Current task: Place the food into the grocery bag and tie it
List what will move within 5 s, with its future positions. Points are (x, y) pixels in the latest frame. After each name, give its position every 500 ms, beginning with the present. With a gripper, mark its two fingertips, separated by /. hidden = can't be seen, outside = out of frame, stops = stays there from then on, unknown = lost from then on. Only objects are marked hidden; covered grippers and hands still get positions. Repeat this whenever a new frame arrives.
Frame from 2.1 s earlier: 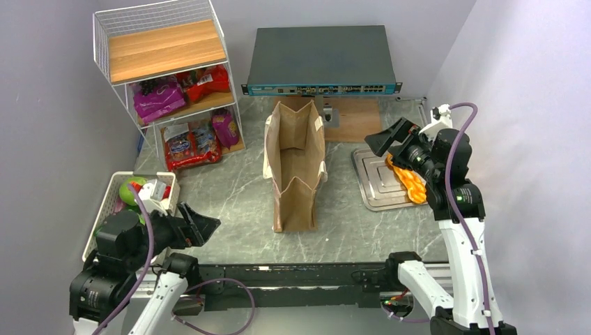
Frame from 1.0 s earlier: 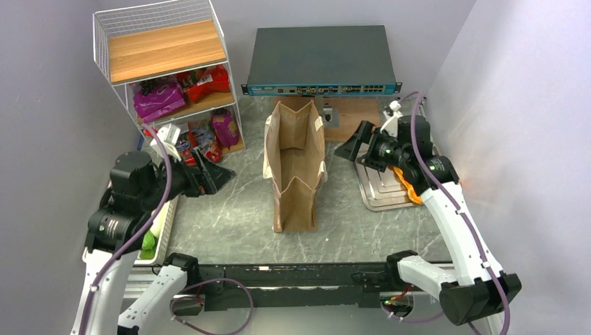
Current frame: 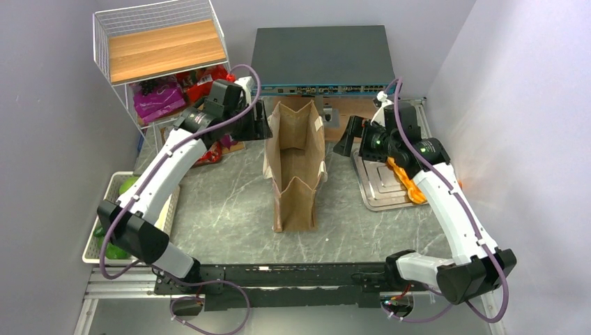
brown grocery bag: (295, 167) (295, 167) (293, 167) (284, 172) (271, 180) (267, 184) (267, 186) (264, 193) (258, 201) (260, 198) (261, 196)
robot's left gripper: (254, 137)/(272, 135) (259, 143)/(269, 142) (266, 146)/(266, 146) (251, 157)/(251, 157) (239, 171)/(239, 171) (239, 172)/(239, 172) (222, 163)/(222, 163) (217, 180)/(217, 180) (224, 183)/(224, 183) (230, 171)/(230, 171) (232, 169)/(232, 169)
robot's right gripper: (335, 148)/(360, 153) (344, 155)/(370, 160) (348, 160)/(374, 165) (337, 157)/(360, 163) (311, 156)/(334, 160) (276, 166)/(294, 163) (306, 166)/(307, 166) (303, 178)/(312, 177) (299, 162)/(328, 160) (333, 135)/(363, 139) (350, 138)/(378, 146)

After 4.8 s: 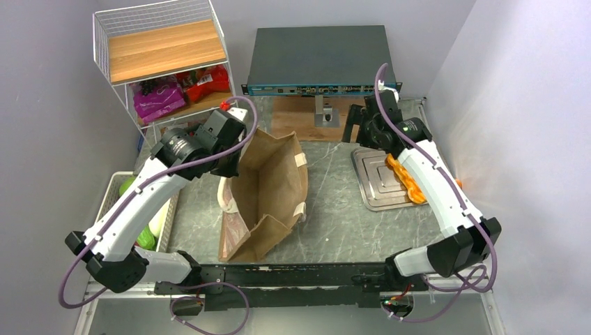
orange braided bread: (407, 179) (407, 179) (408, 179) (408, 178) (407, 177) (407, 176) (407, 174) (400, 167) (366, 151) (354, 166) (353, 167)
robot's left gripper: (233, 169)/(233, 169) (226, 174)/(226, 174) (222, 179)/(222, 179) (222, 180)/(222, 180) (227, 176)/(227, 176) (229, 171)/(229, 171) (227, 170)/(227, 170) (228, 168)/(228, 168) (228, 170)/(228, 170) (234, 170)/(234, 170) (236, 171)/(236, 171)
robot's right gripper: (346, 137)/(375, 143) (366, 145)/(391, 158) (389, 152)/(405, 176) (397, 156)/(403, 182) (406, 160)/(406, 183) (410, 160)/(404, 182) (409, 164)/(404, 180) (399, 166)/(399, 166) (367, 152)/(367, 152) (353, 163)/(360, 170) (346, 178)/(352, 187)

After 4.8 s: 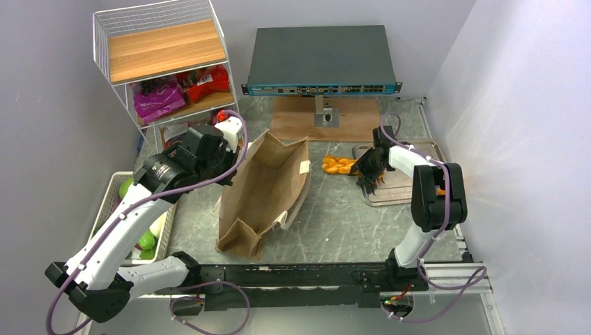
brown grocery bag: (262, 192) (262, 192) (262, 192) (262, 192) (266, 192) (270, 192) (272, 191) (275, 186) (274, 175) (271, 170) (269, 172)
orange braided bread: (353, 167) (353, 167) (353, 167) (352, 166) (352, 164) (353, 150) (347, 126) (326, 120) (303, 131) (292, 145) (281, 161)
robot's left gripper: (236, 171)/(236, 171) (235, 171)/(235, 171) (235, 171)/(235, 171) (236, 171)/(236, 171) (239, 167)/(239, 167) (242, 165)/(242, 165) (247, 164)/(247, 164) (251, 159)/(251, 159) (257, 143)/(257, 143) (259, 146)/(259, 146) (251, 146)/(251, 146)
robot's right gripper: (350, 175)/(357, 182) (345, 170)/(351, 182) (349, 163)/(355, 178) (351, 168)/(352, 170) (354, 169)/(355, 170) (359, 154)/(360, 155) (361, 126)/(362, 127) (327, 125)/(328, 125) (301, 138)/(302, 138) (292, 155)/(293, 155) (283, 166)/(286, 165)

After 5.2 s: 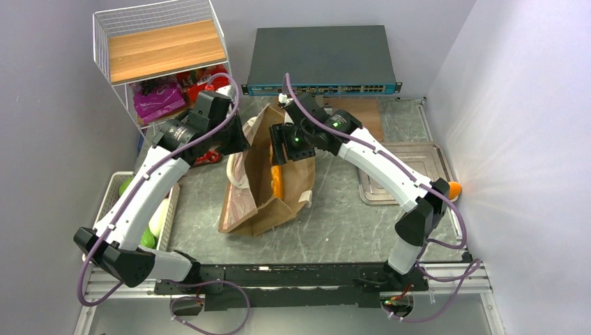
orange braided bread: (276, 169) (262, 177) (255, 181) (253, 181) (251, 181) (250, 181) stops
robot's left gripper: (250, 147)/(250, 147) (249, 146)/(249, 146) (247, 148)/(247, 148) (244, 149)/(244, 149) (242, 148)/(242, 148) (239, 149)/(239, 149) (240, 149)/(240, 149) (237, 149)/(237, 149) (235, 151)/(235, 151) stops
robot's right gripper: (274, 163)/(291, 158) (273, 151)/(293, 147) (287, 138)/(317, 133) (321, 130)/(353, 131) (392, 127)/(417, 143) (430, 163)/(450, 184) (433, 179)/(451, 201) (438, 183)/(451, 206) (439, 183)/(451, 204) (442, 187)/(450, 204) (443, 186)/(449, 200)

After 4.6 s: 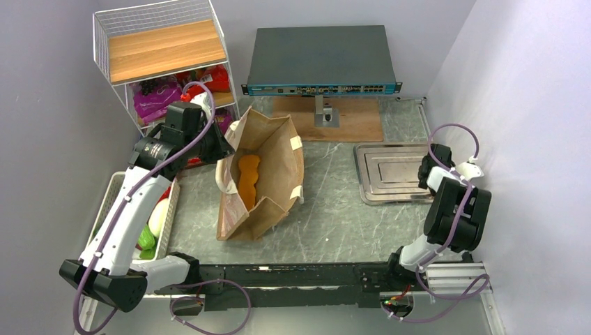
round orange bun: hidden hidden hidden hidden hidden (375, 140) (348, 139) (324, 134) (299, 136) (271, 150) (256, 161)
robot's right gripper: (442, 187)/(450, 203) (442, 187)/(448, 199) (445, 194)/(446, 195) (440, 182)/(442, 184) (399, 149)/(401, 150) (371, 149)/(372, 150) (342, 151)/(343, 151) (326, 144)/(326, 144) (303, 149)/(304, 149) (277, 156)/(278, 156) (266, 155)/(284, 146)

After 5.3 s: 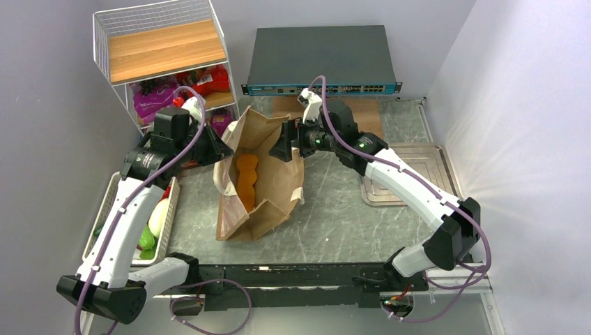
brown grocery bag: (259, 174) (259, 174) (259, 174) (259, 174) (265, 173) (276, 178) (290, 173) (314, 169) (323, 168) (319, 172) (316, 175)
orange braided bread: (247, 182) (247, 182) (247, 182) (247, 182) (257, 182) (286, 188) (306, 182) (330, 167) (336, 162) (327, 165) (319, 167)
robot's left gripper: (233, 152)/(233, 152) (233, 152)/(233, 152) (233, 152)/(233, 152) (233, 152)/(233, 152) (233, 152)/(234, 152) (231, 150)/(245, 145) (236, 146)/(247, 143) (253, 146)/(263, 145) (227, 149)/(240, 148) (179, 172)/(195, 167) (159, 191)/(173, 184)
robot's right gripper: (270, 151)/(291, 144) (285, 148)/(310, 145) (284, 161)/(308, 161) (292, 168)/(294, 168) (293, 161)/(293, 161) (308, 164)/(309, 164) (324, 161)/(325, 161) (344, 154)/(345, 154) (330, 147)/(330, 147) (312, 153)/(312, 153) (309, 155)/(309, 155)

